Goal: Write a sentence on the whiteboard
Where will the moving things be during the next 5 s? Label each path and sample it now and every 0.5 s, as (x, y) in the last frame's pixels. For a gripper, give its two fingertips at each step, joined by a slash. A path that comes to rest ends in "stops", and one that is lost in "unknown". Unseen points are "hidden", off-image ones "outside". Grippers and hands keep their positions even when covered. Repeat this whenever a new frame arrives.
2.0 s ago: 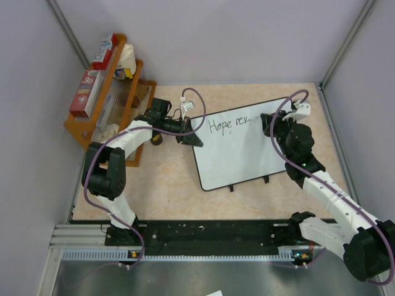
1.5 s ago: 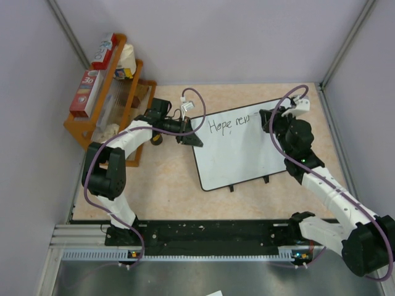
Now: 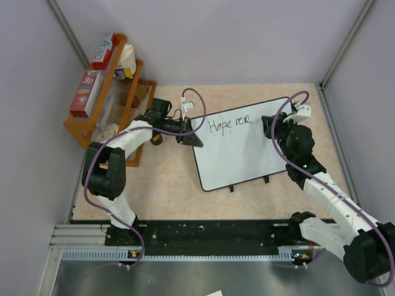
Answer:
white marker pen: (264, 119) (265, 116) (265, 114) (265, 114) (265, 115) (265, 117) (264, 114) (265, 114) (268, 114) (270, 114) (272, 115)
robot's right gripper: (265, 116)/(266, 116) (266, 113)/(268, 113) (265, 112)/(266, 112) (265, 110)/(267, 110) (266, 113)/(267, 113) (266, 117)/(267, 117) (265, 113)/(266, 113) (265, 110)/(267, 110) (267, 110)/(269, 110) (269, 112)/(270, 112) (278, 110)/(279, 110)

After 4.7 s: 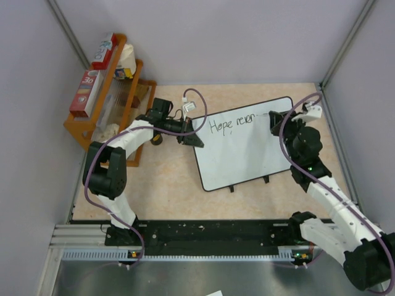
white marker pen: (271, 114) (273, 116) (274, 118) (270, 120) (263, 124) (245, 131) (236, 136) (232, 138) (231, 139) (230, 142) (232, 143)
robot's right gripper: (272, 111)/(274, 112) (278, 112)/(279, 112) (275, 115)/(276, 116) (273, 117)/(274, 117) (263, 121)/(264, 121) (242, 129)/(243, 129) (229, 135)/(230, 135) (231, 136)/(233, 136) (230, 137)/(231, 136) (229, 140)/(230, 140) (231, 140)/(232, 140)

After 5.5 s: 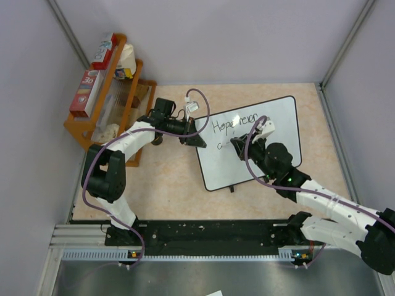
white marker pen: (233, 141) (233, 141) (234, 144) (232, 148) (232, 145) (237, 139) (238, 138) (238, 140) (239, 140) (237, 134) (238, 134)
robot's right gripper: (232, 138)/(234, 138) (233, 138)/(234, 138) (234, 143)/(235, 142) (232, 147)/(233, 147) (229, 145)/(230, 144) (238, 134)/(239, 134) (237, 135)/(238, 135) (238, 140)/(239, 139) (240, 137)/(241, 137) (236, 132)/(237, 131) (239, 130)/(240, 130)

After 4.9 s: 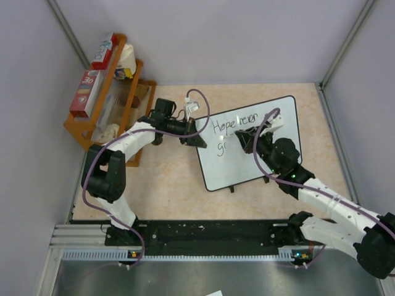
white marker pen: (238, 133) (241, 137) (240, 139) (239, 138) (240, 138) (241, 139) (242, 139) (244, 136) (245, 139) stops
robot's right gripper: (238, 131)/(239, 130) (241, 135)/(242, 134) (241, 136)/(242, 136) (239, 134)/(240, 134) (240, 138)/(242, 137) (241, 139)/(242, 139) (243, 135)/(244, 135) (245, 133)/(246, 132) (245, 136)/(246, 136) (244, 136)/(245, 136) (247, 134)/(248, 134)

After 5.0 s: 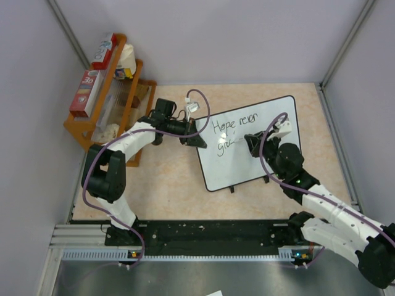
white marker pen: (247, 138) (244, 135) (243, 139) (245, 141) (249, 138) (251, 135) (251, 136) (251, 137) (251, 138) (253, 137) (256, 135)
robot's right gripper: (247, 135)/(248, 134) (244, 133)/(245, 133) (243, 137)/(244, 137) (246, 139)/(247, 139) (249, 135)/(250, 135) (252, 133)/(253, 133) (250, 132)/(252, 132) (250, 134)/(252, 134) (251, 136)/(253, 136) (248, 137)/(250, 137) (259, 131)/(261, 131)

